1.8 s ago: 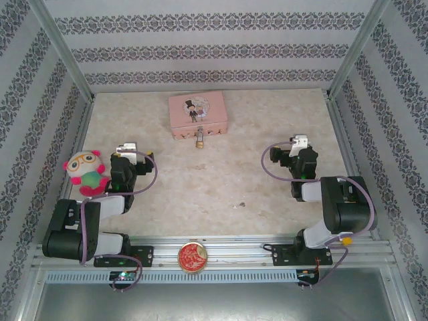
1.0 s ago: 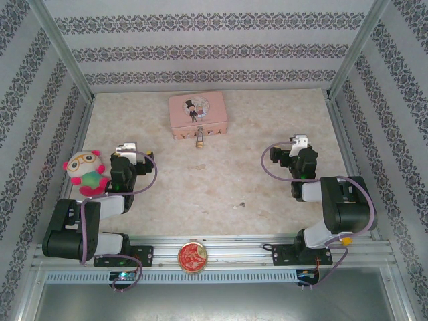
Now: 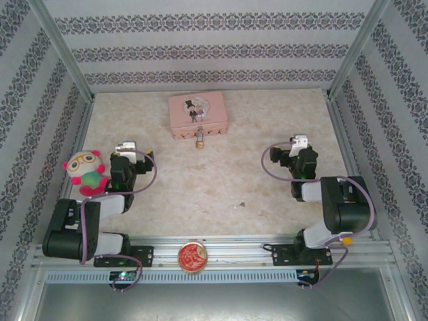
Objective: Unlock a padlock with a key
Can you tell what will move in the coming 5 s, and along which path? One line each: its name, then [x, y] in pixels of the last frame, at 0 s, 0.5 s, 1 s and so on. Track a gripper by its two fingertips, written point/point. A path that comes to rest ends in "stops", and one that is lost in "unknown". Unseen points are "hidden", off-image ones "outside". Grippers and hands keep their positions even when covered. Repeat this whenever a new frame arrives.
pink tin box: [198, 115] [198, 115] [198, 115] [198, 115] [198, 115] [198, 116] [198, 123] [199, 140] [201, 154] [204, 155] [205, 155]
brass padlock: [200, 141] [200, 141] [200, 141] [200, 141] [200, 141] [200, 142] [200, 150] [200, 168] [201, 183] stops
robot's left gripper: [123, 149]/[147, 148] [122, 148]/[146, 147] [116, 128]/[141, 124] [130, 115]/[151, 107] [153, 110]/[168, 101] [170, 115]/[180, 109] [172, 123]/[176, 120] [174, 144]/[178, 142] [172, 157]/[175, 155] [173, 155]/[179, 152] [170, 150]/[180, 144]
robot's right gripper: [276, 145]/[299, 144] [276, 144]/[299, 144] [278, 134]/[302, 135] [246, 109]/[267, 112] [226, 103]/[240, 108] [217, 106]/[228, 110] [219, 118]/[227, 121] [224, 140]/[231, 142] [223, 152]/[231, 154] [221, 158]/[236, 160] [233, 157]/[249, 159]

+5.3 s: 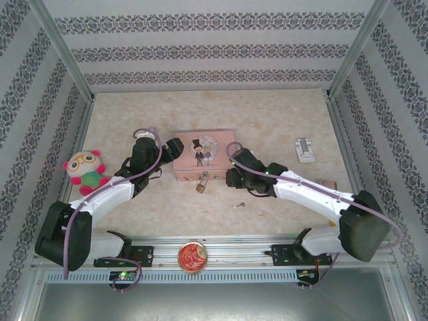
small metal key: [241, 205] [241, 205] [241, 205] [241, 205] hidden hidden hidden [239, 205] [236, 194] [230, 182] [224, 175]
robot's left gripper: [166, 147]/[180, 140] [164, 150]/[182, 142] [163, 148]/[181, 141] [149, 145]/[169, 138] [148, 147]/[168, 140] [149, 149]/[169, 141] [149, 150]/[169, 143] [149, 150]/[169, 143] [152, 149]/[172, 143] [173, 149]/[188, 154] [201, 161]/[208, 165]
robot's right gripper: [230, 177]/[241, 177] [231, 173]/[236, 173] [226, 168]/[232, 168] [244, 188]/[250, 187] [244, 203]/[249, 202] [241, 203]/[247, 202] [239, 204]/[245, 203] [242, 204]/[243, 203] [241, 192]/[241, 192] [234, 172]/[234, 172] [225, 157]/[225, 157]

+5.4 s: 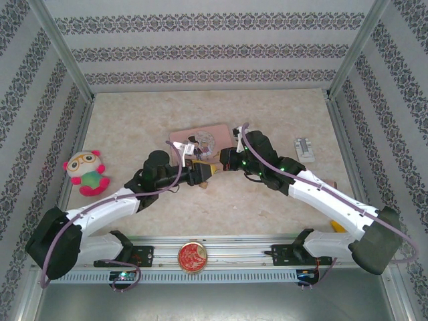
small metal key: [219, 170] [218, 169] [218, 169] [218, 169] [215, 168] [206, 168] [202, 174] [202, 176] [203, 177] hidden hidden
robot's left gripper: [210, 163]/[216, 166] [212, 157]/[216, 158] [213, 156]/[216, 157] [215, 155]/[215, 155] [213, 155]/[213, 155] [206, 153]/[206, 153] [200, 166]/[200, 166] [202, 169]/[202, 168] [203, 170]/[203, 170] [203, 170]/[203, 170] [192, 163]/[201, 161]
robot's right gripper: [220, 153]/[221, 153] [219, 154]/[219, 154] [219, 153]/[219, 153] [218, 153]/[218, 153] [218, 153]/[219, 153] [229, 158]/[237, 155] [215, 174]/[220, 167] [207, 175]/[211, 168] [203, 172]/[207, 166] [205, 168]/[206, 167] [208, 167]/[208, 167]

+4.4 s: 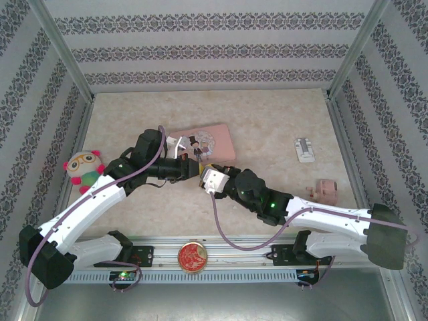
small metal key: hidden hidden [225, 167] [218, 173] [212, 178] [208, 181] [208, 179] [212, 171] [213, 168] stops
robot's left gripper: [203, 170]/[203, 170] [197, 167]/[205, 165] [178, 151]/[194, 155] [197, 154]/[208, 167] [210, 164]/[213, 173] [212, 171]/[212, 174] [213, 171]/[213, 171] [211, 163]/[211, 164] [212, 160]/[212, 160] stops
robot's right gripper: [205, 169]/[206, 167] [207, 167]/[207, 167] [222, 160]/[222, 160] [215, 176]/[215, 176] [211, 182]/[211, 182] [211, 181]/[211, 181] [209, 180]/[210, 179] [221, 172]/[224, 169] [218, 163]/[220, 161] [213, 165]/[215, 163] [211, 167]/[213, 165]

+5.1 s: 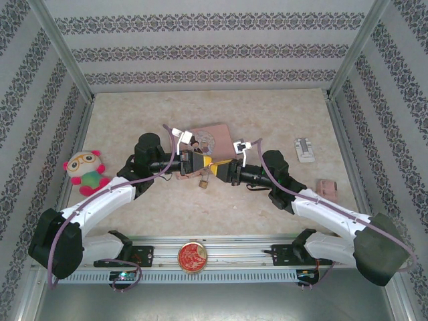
small metal key: [211, 167] [210, 166] [209, 165] [215, 165] [224, 169] [240, 183] [247, 188] [250, 189] [251, 189] [251, 188] [245, 188]
robot's left gripper: [211, 158]/[211, 158] [211, 158]/[211, 158] [210, 156]/[210, 156] [203, 152]/[206, 153] [177, 153]/[193, 152] [188, 182]/[208, 183] [196, 178]/[212, 181] [200, 177]/[212, 179] [203, 178]/[212, 179] stops
robot's right gripper: [211, 167]/[213, 165] [209, 165]/[211, 164] [209, 164]/[210, 164] [211, 163]/[211, 163] [225, 170]/[225, 170] [242, 189]/[242, 189] [248, 191]/[248, 191] [251, 193]/[251, 193] [252, 193]/[252, 193] [252, 194]/[252, 194] [245, 191]/[246, 191]

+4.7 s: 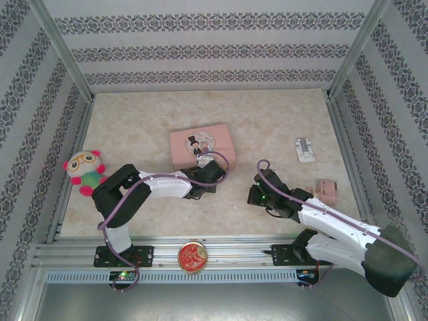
small metal key: [250, 188] [242, 188] [234, 189] [225, 190] [221, 187] [222, 185] [222, 182] [222, 182] stops
robot's left gripper: [204, 178]/[211, 179] [207, 179]/[213, 178] [212, 178]/[218, 176] [217, 175]/[222, 172] [219, 172]/[223, 169] [219, 171]/[224, 168] [220, 171]/[224, 168] stops
robot's right gripper: [252, 193]/[252, 193] [242, 191]/[242, 191] [236, 192]/[236, 192] [224, 194]/[224, 194] [222, 188]/[223, 188] [223, 187]/[223, 187] [224, 184]/[224, 184] [224, 185]/[224, 185] [225, 187]/[225, 187] [225, 184]/[225, 184] [226, 182]/[226, 182]

